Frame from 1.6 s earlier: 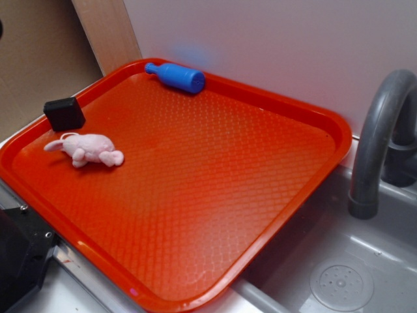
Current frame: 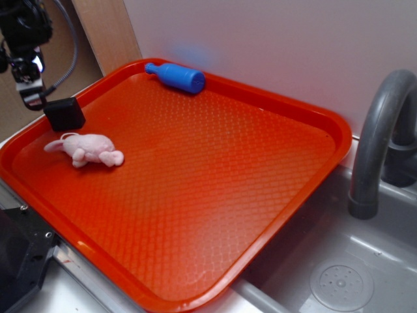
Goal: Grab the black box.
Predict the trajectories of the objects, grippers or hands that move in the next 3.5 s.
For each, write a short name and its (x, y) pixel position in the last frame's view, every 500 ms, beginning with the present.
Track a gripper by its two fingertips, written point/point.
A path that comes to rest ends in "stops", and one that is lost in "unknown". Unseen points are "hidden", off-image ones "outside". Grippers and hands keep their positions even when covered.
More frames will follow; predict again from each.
black box: (65, 115) (65, 115) (65, 115) (65, 114) (64, 107) (57, 63) (50, 0) (66, 8)
robot's right gripper: (33, 71)/(37, 98) (45, 64)/(49, 93) (45, 64)/(49, 93) (53, 97)/(54, 126) (67, 106)/(66, 128) (66, 55)/(69, 78) outside/(49, 11) outside/(71, 19)

